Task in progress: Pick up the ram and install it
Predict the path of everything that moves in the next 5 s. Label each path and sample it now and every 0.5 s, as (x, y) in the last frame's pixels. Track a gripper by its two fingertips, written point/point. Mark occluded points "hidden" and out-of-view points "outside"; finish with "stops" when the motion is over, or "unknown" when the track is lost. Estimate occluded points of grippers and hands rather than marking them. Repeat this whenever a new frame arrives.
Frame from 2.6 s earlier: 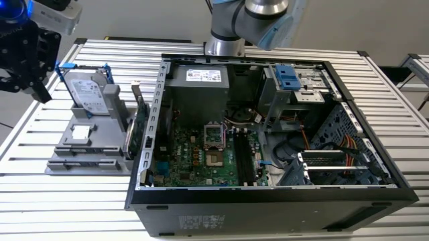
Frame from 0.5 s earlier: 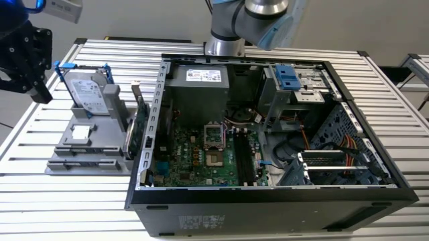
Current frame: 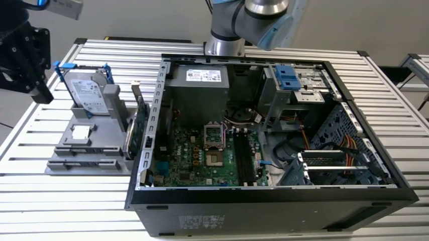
gripper: (46, 100)/(46, 100) (46, 100)/(46, 100) (46, 100)/(46, 100) (46, 100)/(46, 100) (53, 76)/(29, 115) (53, 76)/(29, 115) (53, 77)/(29, 115) (54, 79)/(33, 118) (55, 81)/(34, 120) stops

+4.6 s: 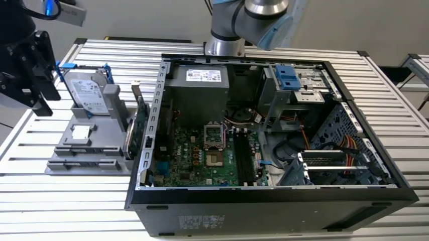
gripper: (56, 83)/(35, 121) (56, 84)/(36, 122) (56, 84)/(36, 122) (57, 86)/(38, 124) (58, 86)/(38, 124) (58, 88)/(39, 126) (59, 89)/(40, 127) (60, 91)/(41, 129) (61, 92)/(42, 130) stops

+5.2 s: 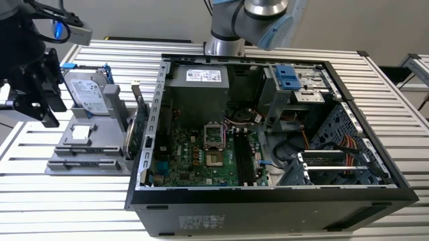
gripper: (62, 95)/(44, 133) (62, 97)/(44, 134) (63, 98)/(45, 136) (64, 100)/(46, 137) (65, 102)/(47, 139) (66, 104)/(49, 141) (67, 105)/(50, 142) (68, 107)/(52, 144) (69, 109)/(53, 146) (70, 110)/(54, 147) (71, 111)/(56, 148)

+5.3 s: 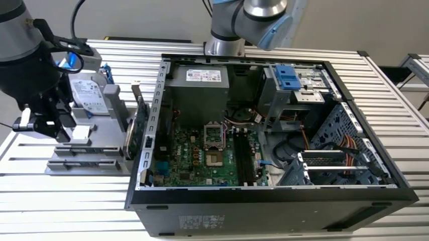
gripper: (72, 112)/(57, 148) (73, 113)/(58, 149) (74, 115)/(59, 151) (75, 117)/(61, 153) (76, 118)/(62, 154) (77, 120)/(63, 156) (78, 121)/(64, 157) (78, 123)/(65, 159) (79, 125)/(66, 160) (80, 126)/(67, 162) (81, 128)/(68, 163)

